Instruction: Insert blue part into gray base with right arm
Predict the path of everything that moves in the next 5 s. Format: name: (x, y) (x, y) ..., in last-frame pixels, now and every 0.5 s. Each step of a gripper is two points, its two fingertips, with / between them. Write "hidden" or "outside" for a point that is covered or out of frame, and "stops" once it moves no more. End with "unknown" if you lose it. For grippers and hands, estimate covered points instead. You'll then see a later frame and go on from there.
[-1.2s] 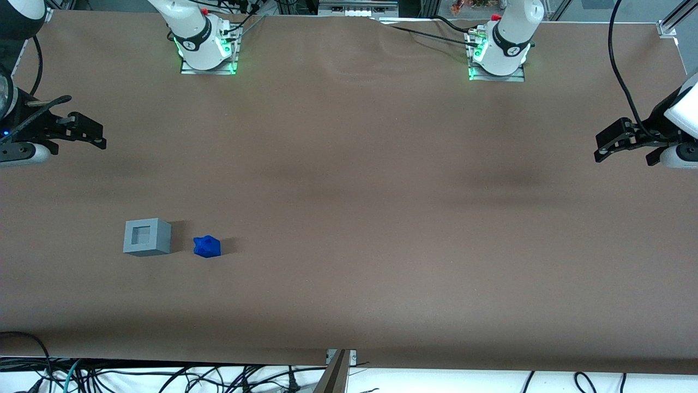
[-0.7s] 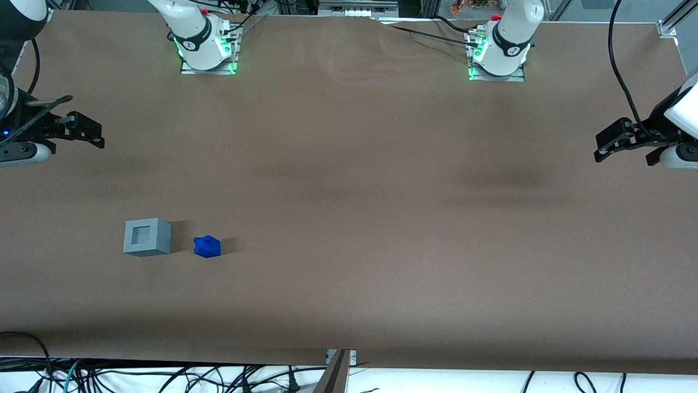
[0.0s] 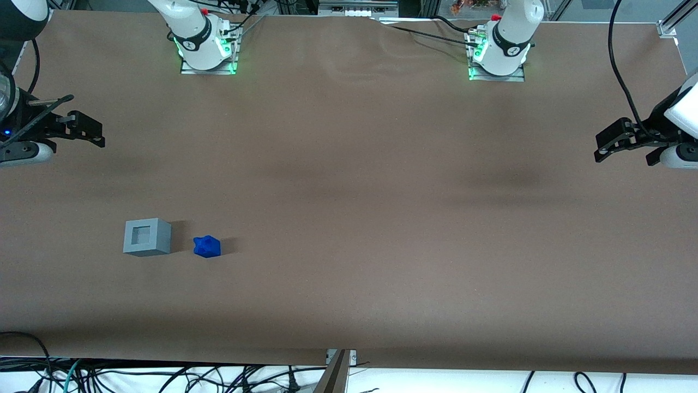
blue part: (207, 247) (207, 247) (207, 247) (207, 247) (207, 247) (207, 247) (207, 247) (176, 238) (125, 225) (128, 228) (130, 231)
left gripper: (104, 145)/(104, 138) (104, 144)/(104, 136) (111, 150)/(110, 142) (146, 185)/(145, 177) (196, 234)/(195, 223) (214, 243)/(213, 230) (216, 248)/(215, 235) (184, 241)/(182, 228) (134, 227)/(132, 215) (136, 231)/(134, 219) (137, 234)/(136, 223)

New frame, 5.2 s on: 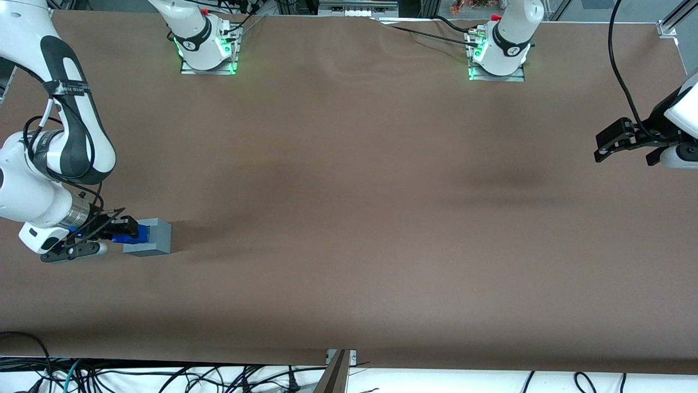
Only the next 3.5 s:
left gripper: (137, 236)/(136, 225) (137, 236)/(136, 225) (137, 237)/(136, 226) (139, 237)/(138, 226) (142, 236)/(141, 225) (147, 235)/(146, 224) (141, 220)/(140, 210) (120, 181)/(120, 172)

